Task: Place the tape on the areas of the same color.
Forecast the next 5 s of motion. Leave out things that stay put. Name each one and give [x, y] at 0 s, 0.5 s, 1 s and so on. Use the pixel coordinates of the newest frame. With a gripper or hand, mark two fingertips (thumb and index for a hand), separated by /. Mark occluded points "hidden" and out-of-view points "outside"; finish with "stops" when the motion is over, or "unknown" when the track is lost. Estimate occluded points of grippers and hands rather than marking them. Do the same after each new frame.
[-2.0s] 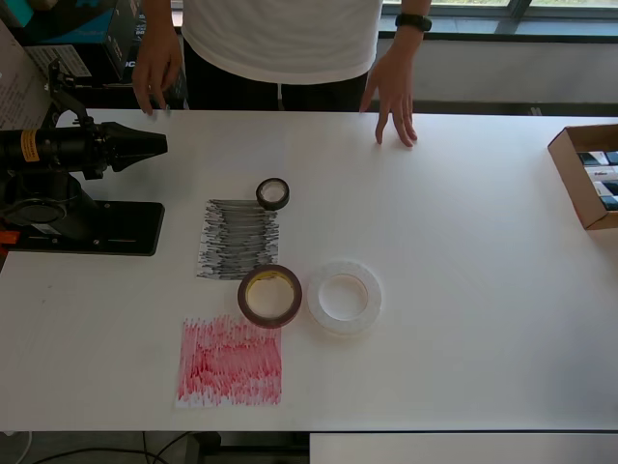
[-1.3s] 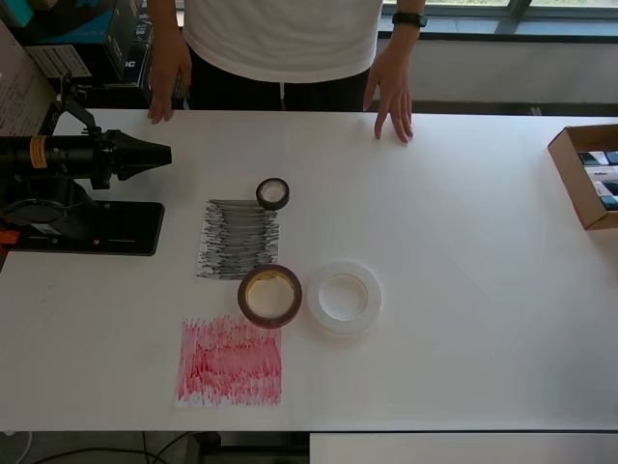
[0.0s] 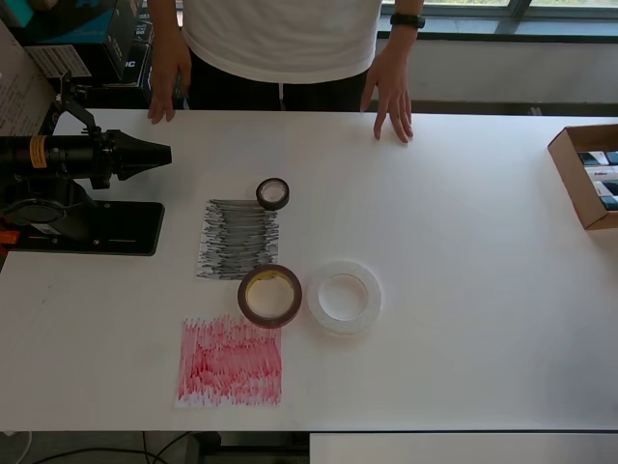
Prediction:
hand on the left: [185, 95]/[169, 120] [188, 63]/[186, 75] [174, 19]/[180, 30] [191, 1]/[182, 5] [248, 14]/[241, 19] [270, 11]/[265, 15] [276, 29]/[273, 34] [282, 54]/[279, 60] [288, 75]/[287, 82] [297, 78]/[297, 86] [293, 75]/[293, 83]
hand on the right: [362, 111]/[377, 139] [353, 107]/[377, 139] [362, 84]/[366, 99] outside [403, 4]/[408, 7] [437, 37]/[435, 42] [441, 48]/[437, 53] [436, 50]/[431, 56] [432, 51]/[427, 57] [435, 48]/[432, 54] [433, 47]/[430, 52]
robot's right gripper: [170, 154]/[170, 154] [170, 154]/[170, 154] [163, 129]/[163, 129] [195, 74]/[195, 74] [291, 100]/[291, 101] [319, 161]/[319, 161] [276, 198]/[276, 198] [266, 200]/[266, 202] [270, 196]/[272, 203] [274, 197]/[278, 207] [273, 199]/[276, 210]

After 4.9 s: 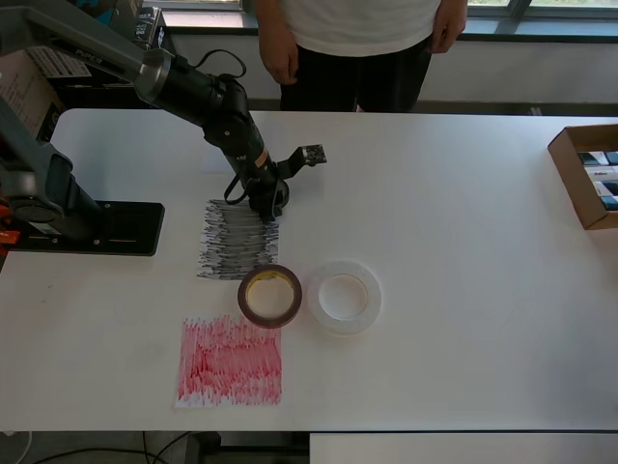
small black tape roll: [272, 193] [270, 196] [270, 197] [243, 205] [237, 213] [242, 222] [244, 232] [243, 233] [242, 233] [245, 232] [259, 230]
hand on the left: [294, 75]/[294, 83] [289, 73]/[290, 80] [292, 77]/[294, 85] [247, 149]/[267, 158] [233, 184]/[253, 194] [252, 144]/[261, 152] [280, 69]/[277, 75] [290, 70]/[290, 77] [286, 68]/[287, 75] [281, 107]/[285, 118] [259, 189]/[275, 203]
hand on the right: [434, 46]/[431, 52] [433, 47]/[430, 53] [435, 48]/[432, 54] [442, 28]/[439, 34] [445, 16]/[442, 21] [442, 26]/[439, 32] [439, 48]/[436, 55] [436, 47]/[431, 53] [436, 45]/[431, 51] [436, 38]/[433, 43] [433, 7]/[436, 10]
robot's right gripper: [274, 198]/[277, 209] [271, 204]/[274, 213] [272, 208]/[273, 211] [247, 205]/[248, 208] [236, 226]/[237, 230] [234, 239]/[234, 243] [244, 242]/[245, 245] [243, 242]/[244, 245] [243, 231]/[246, 242] [248, 222]/[251, 234] [262, 219]/[263, 232]

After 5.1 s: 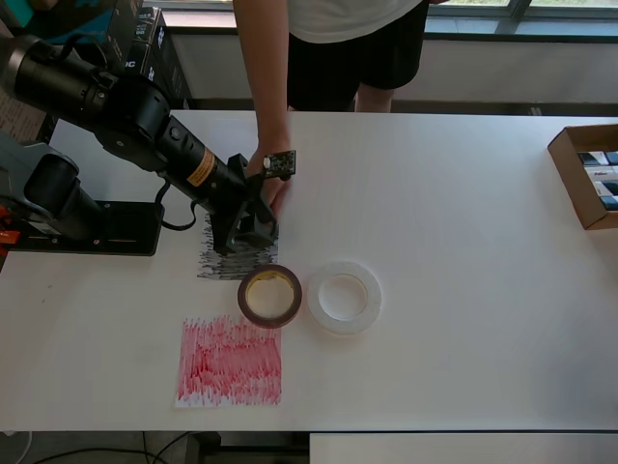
small black tape roll: [262, 229] [330, 236] stops
dark red tape roll: [269, 296] [269, 296] [269, 296] [275, 301] [280, 305] [249, 316] [221, 350] [235, 362] stops
hand on the left: [255, 205]/[273, 220] [338, 77]/[342, 87] [266, 30]/[265, 38] [277, 36]/[275, 44] [288, 43]/[286, 50] [284, 42]/[283, 49] [283, 44]/[282, 50] stops
hand on the right: [433, 1]/[436, 3] [436, 21]/[433, 27] [431, 58]/[424, 64] [437, 53]/[430, 59] [444, 48]/[436, 54] [443, 50]/[435, 56] [437, 47]/[430, 54] stops
robot's right gripper: [269, 222]/[269, 236] [300, 247]/[298, 261] [285, 266]/[284, 279] [283, 274]/[281, 285] [288, 272]/[287, 278] [253, 282]/[252, 288] [231, 314]/[229, 320] [247, 327]/[245, 333] [247, 324]/[245, 335] [254, 312]/[252, 329] [288, 256]/[290, 272]

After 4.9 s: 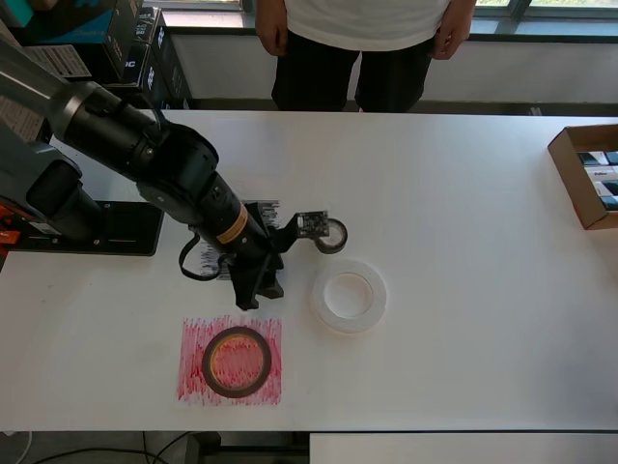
small black tape roll: [330, 236] [330, 236] [330, 236] [330, 236] [331, 238] [332, 240] [333, 242] [330, 239] [326, 234] [281, 225] [251, 229]
hand on the left: [283, 47]/[282, 55] [283, 47]/[282, 55] [283, 47]/[282, 55] [283, 47]/[282, 54] [287, 45]/[287, 53] [292, 44]/[294, 52] [297, 42]/[300, 51] [298, 45]/[300, 53] [297, 48]/[299, 56] stops
hand on the right: [437, 49]/[431, 55] [437, 49]/[431, 55] [437, 49]/[431, 55] [436, 48]/[429, 54] [440, 42]/[433, 49] [446, 36]/[439, 43] [452, 29]/[445, 36] [449, 35]/[443, 41] [445, 44]/[438, 49] stops
robot's right gripper: [278, 268]/[279, 285] [305, 219]/[306, 233] [325, 219]/[321, 234] [324, 228]/[320, 242] [322, 237]/[318, 251] [332, 241]/[327, 255] [330, 245]/[328, 253] [329, 247]/[328, 251] [323, 238]/[322, 242] [279, 230]/[279, 234] [246, 237]/[247, 240]

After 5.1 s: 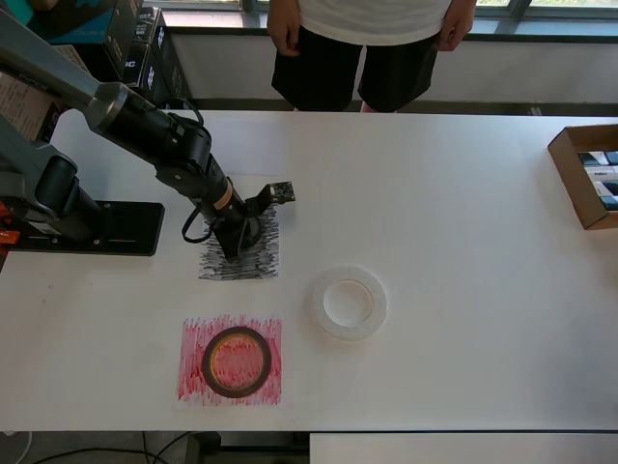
white tape roll: [349, 304] [349, 304] [349, 304] [349, 304] [349, 305] [344, 309] hidden hidden hidden [395, 297] [392, 297]
hand on the left: [293, 47]/[296, 55] [291, 48]/[295, 56] [289, 48]/[293, 56] [306, 56]/[309, 67] [371, 205]/[364, 240] [392, 249]/[384, 282] [401, 222]/[395, 256] [386, 159]/[381, 187] [365, 90]/[362, 108] [344, 21]/[343, 30] [342, 51]/[345, 59]
hand on the right: [442, 42]/[436, 48] [441, 43]/[435, 50] [440, 44]/[434, 51] [438, 48]/[431, 54] [449, 18]/[445, 23] [457, 14]/[452, 20] [461, 15]/[457, 21] [447, 78]/[443, 93] [429, 157]/[424, 182] [411, 235]/[406, 271] [467, 21]/[461, 27]
robot's right gripper: [244, 237]/[245, 240] [240, 234]/[241, 241] [251, 221]/[253, 236] [317, 216]/[316, 233] [355, 233]/[350, 249] [377, 257]/[370, 274] [374, 265]/[367, 281] [375, 249]/[370, 265] [377, 189]/[375, 204] [391, 199]/[386, 214] [389, 245]/[382, 260]

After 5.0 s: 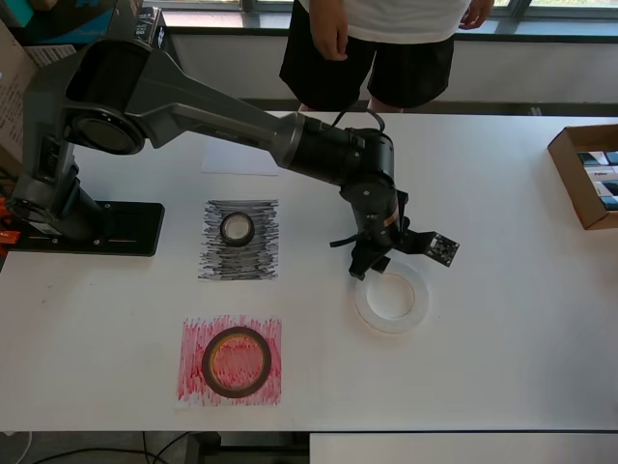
white tape roll: [392, 297] [392, 297] [392, 297] [392, 297] [391, 297] [390, 298] [389, 299] [387, 298] [377, 244] [344, 159] [297, 124]
hand on the left: [342, 51]/[345, 59] [343, 55]/[347, 63] [354, 56]/[357, 64] [358, 59]/[362, 67] [364, 62]/[368, 69] [366, 64]/[370, 71] [367, 64]/[371, 71] [367, 64]/[371, 71] [359, 53]/[362, 60] [337, 28]/[340, 37] [288, 9]/[291, 16]
hand on the right: [467, 21]/[461, 27] [458, 51]/[451, 61] [476, 38]/[467, 44] [477, 42]/[468, 49] [479, 43]/[469, 50] [480, 42]/[471, 48] [482, 40]/[473, 47] [483, 41]/[473, 48] [478, 42]/[470, 48] [467, 42]/[460, 47] [424, 22]/[420, 28]
robot's right gripper: [389, 245]/[382, 260] [388, 273]/[383, 290] [393, 243]/[394, 260] [401, 254]/[402, 270] [401, 255]/[401, 271] [399, 259]/[398, 274] [394, 261]/[394, 275] [394, 264]/[393, 272] [393, 213]/[394, 221] [344, 126]/[347, 132] [279, 97]/[284, 102]

